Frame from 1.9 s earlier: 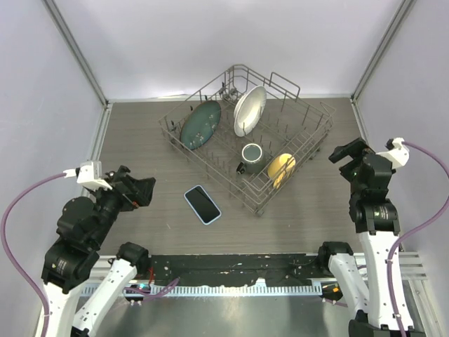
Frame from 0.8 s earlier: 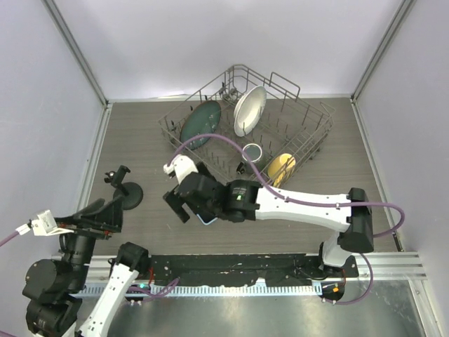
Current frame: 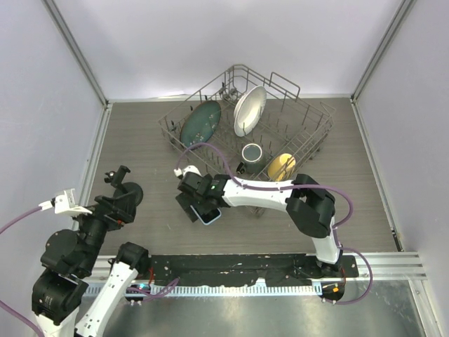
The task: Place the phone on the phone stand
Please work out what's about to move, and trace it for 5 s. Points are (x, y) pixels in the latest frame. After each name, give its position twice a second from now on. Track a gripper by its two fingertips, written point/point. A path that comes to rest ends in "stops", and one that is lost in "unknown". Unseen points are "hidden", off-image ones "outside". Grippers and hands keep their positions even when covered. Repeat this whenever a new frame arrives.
phone with light blue case: (203, 205) (203, 205) (203, 205) (201, 205) (193, 194) (197, 193) (194, 195) (191, 198) (187, 199) (137, 191) (89, 196)
robot's left gripper: (115, 198)/(134, 192) (117, 198)/(137, 192) (118, 197)/(138, 192) (120, 198)/(139, 192) (131, 198)/(149, 192) (169, 196)/(182, 189) (181, 192)/(190, 188) (182, 192)/(187, 190) (182, 192)/(183, 191) (138, 185)/(140, 185) (75, 195)/(78, 194)
robot's right gripper: (194, 215)/(213, 201) (198, 219)/(216, 205) (198, 217)/(216, 203) (198, 214)/(212, 204) (196, 211)/(211, 198) (199, 212)/(211, 194) (191, 214)/(204, 195) (191, 216)/(204, 197) (187, 216)/(200, 197) (181, 213)/(195, 191) (146, 173)/(154, 162)

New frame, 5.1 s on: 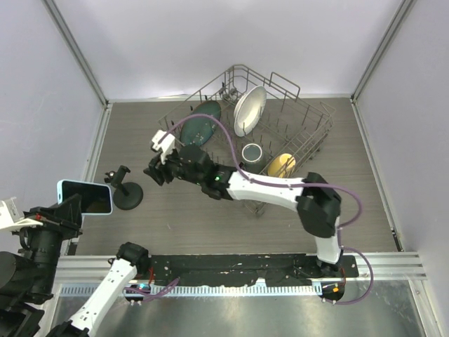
phone with light blue case: (85, 197) (89, 205) (91, 208) (95, 209) (98, 209) (101, 209) (119, 205) (137, 199) (147, 192) (152, 189) (155, 182)
black phone stand: (125, 188) (125, 188) (125, 188) (124, 187) (123, 187) (122, 187) (135, 190) (150, 193) (157, 197) stops
robot's left gripper: (74, 196)/(77, 195) (78, 204)/(81, 203) (81, 206)/(84, 205) (85, 205)/(87, 205) (89, 206)/(92, 205) (90, 206)/(92, 205) (112, 201)/(114, 201) (126, 194)/(129, 194) (141, 189)/(143, 190) (147, 185)/(150, 186) (150, 176)/(152, 177)
robot's right gripper: (144, 171)/(151, 160) (132, 173)/(137, 165) (125, 174)/(131, 164) (120, 169)/(123, 163) (118, 170)/(121, 164) (119, 169)/(121, 166) (132, 169)/(133, 168) (155, 174)/(156, 173) (164, 175)/(164, 174) (165, 183)/(169, 175) (176, 182)/(182, 172)

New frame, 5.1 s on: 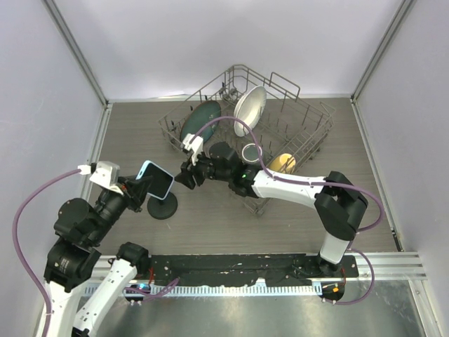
phone with light blue case: (155, 180) (143, 178) (144, 180) (143, 182) (141, 185) (142, 187) (145, 189) (152, 193) (164, 194) (181, 202) (190, 190)
robot's left gripper: (149, 175)/(151, 176) (135, 175)/(138, 175) (136, 176)/(138, 176) (135, 178)/(138, 179) (133, 181)/(136, 182) (134, 182)/(136, 183) (135, 184)/(138, 185) (147, 189)/(149, 191) (160, 188)/(162, 190) (180, 196)/(181, 199) (191, 182)/(192, 184)
robot's right gripper: (174, 179)/(180, 169) (165, 175)/(171, 165) (162, 182)/(167, 172) (163, 185)/(168, 175) (163, 181)/(167, 173) (163, 178)/(167, 169) (161, 176)/(163, 170) (161, 174)/(161, 173) (162, 176)/(163, 176) (167, 180)/(167, 179) (168, 182)/(169, 181)

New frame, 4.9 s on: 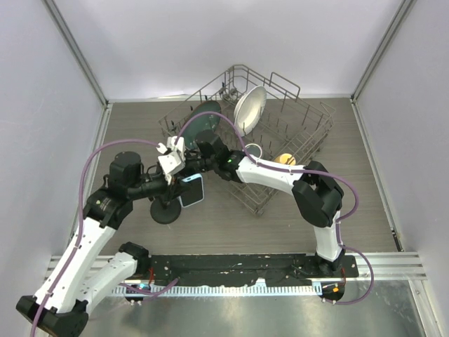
phone with light blue case: (190, 190) (189, 188) (189, 190) (190, 189) (185, 191) (187, 190) (187, 191) (173, 191) (158, 184) (156, 179) (157, 177)
black phone stand: (166, 202) (167, 204) (167, 204) (171, 207) (172, 209) (172, 209) (173, 212) (171, 205) (161, 198) (159, 193) (160, 189)
wire dish rack: (247, 138) (247, 138) (247, 138) (247, 138) (247, 138) (247, 138) (247, 138) (247, 138) (244, 149) stops
white plate: (250, 111) (250, 111) (250, 111) (250, 111) (250, 111) (250, 111) (250, 111) (250, 111) (250, 123) stops
dark grey mug: (252, 158) (252, 158) (252, 158) (252, 158) (252, 158) (252, 158) (252, 158) (252, 158) (239, 172) stops
yellow mug: (281, 169) (281, 169) (281, 169) (281, 169) (281, 169) (281, 169) (281, 169) (281, 169) (267, 190) stops
robot's left gripper: (192, 183)/(193, 185) (191, 180)/(192, 182) (189, 182)/(190, 184) (190, 181)/(191, 184) (183, 184)/(185, 186) (186, 184)/(188, 186) (188, 184)/(189, 186) (172, 185)/(174, 186) (149, 176)/(151, 176) (147, 173)/(150, 173) (149, 167)/(152, 167)
robot's right gripper: (168, 181)/(168, 181) (170, 183)/(170, 182) (171, 184)/(171, 183) (175, 188)/(175, 187) (175, 188)/(175, 188) (176, 190)/(175, 189) (176, 190)/(175, 190) (175, 183)/(176, 183) (165, 174)/(166, 174) (164, 171)/(165, 171) (163, 169)/(163, 168)

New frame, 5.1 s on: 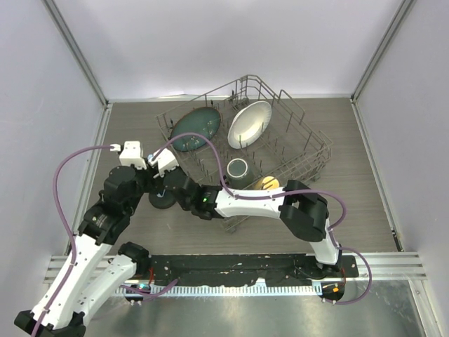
phone with light blue case: (157, 176) (147, 179) (150, 188) (160, 198) (161, 202) (154, 200) (152, 188) (149, 176) (125, 149) (110, 138) (115, 145)
black phone stand: (161, 188) (148, 192) (152, 199) (168, 205) (169, 211) (155, 215) (150, 203) (145, 192) (126, 170) (118, 161) (119, 161)
robot's left gripper: (149, 168)/(152, 168) (135, 171)/(138, 170) (146, 183)/(149, 184) (156, 191)/(159, 192) (162, 195)/(164, 197) (152, 189)/(155, 191) (154, 188)/(157, 189) (147, 163)/(150, 164) (116, 135)/(119, 134) (100, 124)/(103, 124) (84, 123)/(109, 115)
robot's right gripper: (163, 169)/(163, 169) (159, 178)/(162, 175) (167, 177)/(173, 160) (174, 203)/(171, 183) (173, 205)/(172, 199) (163, 198)/(163, 197) (166, 189)/(171, 178) (188, 181)/(195, 169) (213, 186)/(219, 174) (224, 193)/(230, 180) (218, 199)/(224, 186)

